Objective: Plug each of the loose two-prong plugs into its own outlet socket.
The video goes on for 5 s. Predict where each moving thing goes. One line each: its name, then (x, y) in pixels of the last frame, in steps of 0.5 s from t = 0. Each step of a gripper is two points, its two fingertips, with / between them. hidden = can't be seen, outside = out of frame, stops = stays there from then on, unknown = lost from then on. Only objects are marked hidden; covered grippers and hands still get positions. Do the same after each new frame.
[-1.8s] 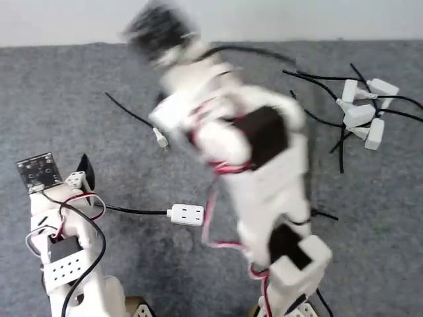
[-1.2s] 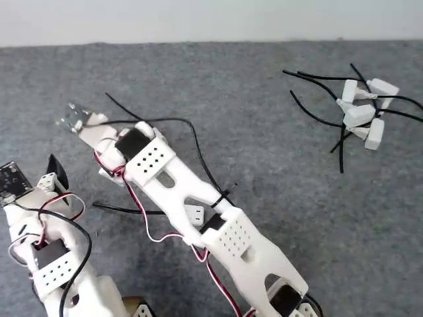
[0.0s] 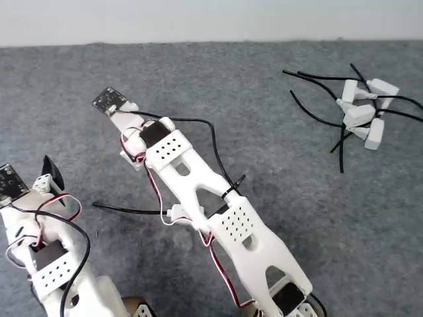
white plug with black cord: hidden (145, 123) (145, 123) (135, 132) (124, 144) (128, 154) (128, 157) (128, 157) (124, 161) (122, 117) (120, 74)
left gripper: (11, 178)/(46, 155) (12, 177)/(48, 155) (12, 177)/(48, 155) (12, 177)/(48, 154) (14, 176)/(50, 153) (16, 174)/(53, 152) (17, 174)/(54, 152) (17, 174)/(54, 152) (17, 174)/(54, 152) (53, 150)/(97, 144) (90, 127)/(139, 137)
right gripper: (143, 151)/(166, 129) (152, 145)/(178, 127) (152, 149)/(175, 132) (150, 152)/(169, 137) (145, 160)/(160, 146) (148, 166)/(165, 150) (137, 165)/(155, 149) (139, 168)/(157, 154) (143, 172)/(149, 164) (142, 131)/(150, 120) (141, 90)/(150, 75)

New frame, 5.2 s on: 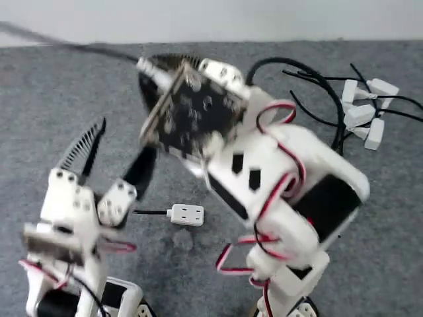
white plug with black cord: (119, 56) (109, 103) (100, 149) (103, 178) (114, 190) (117, 173) (108, 150) (109, 163) (146, 192) (147, 215) (152, 193)
left gripper: (104, 118)/(157, 134) (106, 130)/(157, 151) (107, 143)/(158, 168) (105, 144)/(158, 165) (103, 136)/(157, 148) (112, 134)/(158, 144) (128, 153)/(172, 172) (123, 160)/(173, 190) (130, 148)/(175, 173) (134, 148)/(176, 172) (126, 149)/(165, 166)
right gripper: (140, 74)/(151, 57) (131, 113)/(139, 96) (121, 152)/(127, 135) (125, 178)/(130, 160) (137, 190)/(143, 171) (142, 177)/(148, 159) (137, 157)/(143, 141) (137, 164)/(143, 147) (153, 177)/(160, 158) (156, 183)/(164, 166) (162, 178)/(169, 164)

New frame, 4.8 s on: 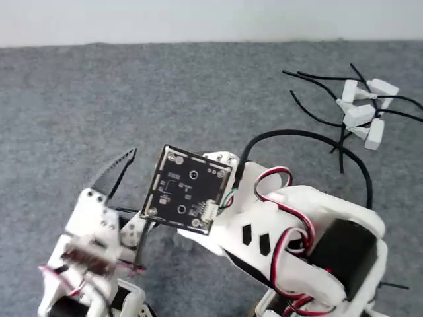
white plug with black cord: (151, 215) (153, 160) (145, 158) (157, 180) (151, 194) (143, 194) (153, 196) (164, 203) (165, 205) stops
left gripper: (137, 148)/(177, 170) (110, 150)/(147, 159) (49, 185)/(89, 178) stops
right gripper: (157, 186)/(164, 171) (171, 166)/(177, 153) (172, 167)/(178, 157) (179, 191)/(185, 182) (174, 204)/(180, 195) (169, 203)/(174, 194) (177, 204)/(182, 195) (186, 208)/(191, 199) (186, 209)/(191, 201) stops

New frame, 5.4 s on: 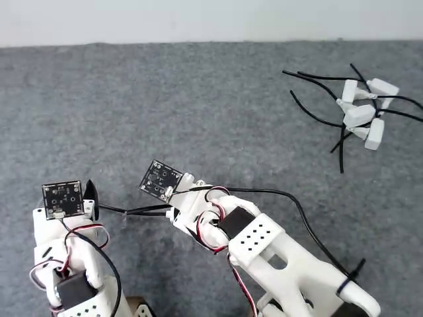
white plug with black cord: (169, 206) (166, 212) (168, 218) (154, 202) (160, 187) (179, 174) (198, 160) stops
white outlet socket with black cord: (169, 214) (168, 216) (167, 218) (167, 217) (170, 211) (175, 204) (180, 196) stops
left gripper: (48, 186)/(90, 180) (48, 186)/(90, 180) (48, 186)/(90, 180) (48, 186)/(90, 180) (49, 183)/(91, 177) (49, 176)/(94, 172) (50, 170)/(96, 167) (74, 184)/(117, 183) (97, 184)/(133, 190) (112, 193)/(148, 203) (122, 199)/(157, 212)
right gripper: (188, 211)/(194, 203) (186, 215)/(192, 207) (186, 217)/(192, 209) (179, 208)/(186, 199) (183, 196)/(196, 182) (196, 180)/(216, 159) (208, 165)/(237, 135) (255, 223)/(281, 192) (280, 211)/(312, 191) (274, 214)/(308, 199) (270, 223)/(304, 208)

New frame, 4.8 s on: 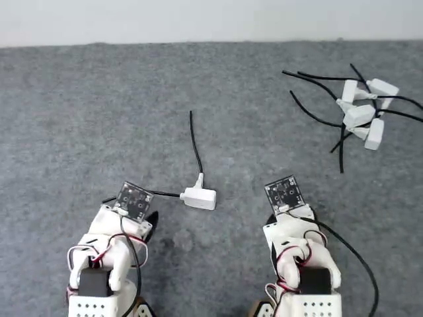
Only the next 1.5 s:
left gripper: (122, 198)/(157, 211) (123, 201)/(155, 213) (123, 205)/(155, 218) (123, 209)/(155, 224)
right gripper: (271, 217)/(305, 203) (269, 232)/(301, 214) (269, 234)/(300, 216) (270, 236)/(300, 218)

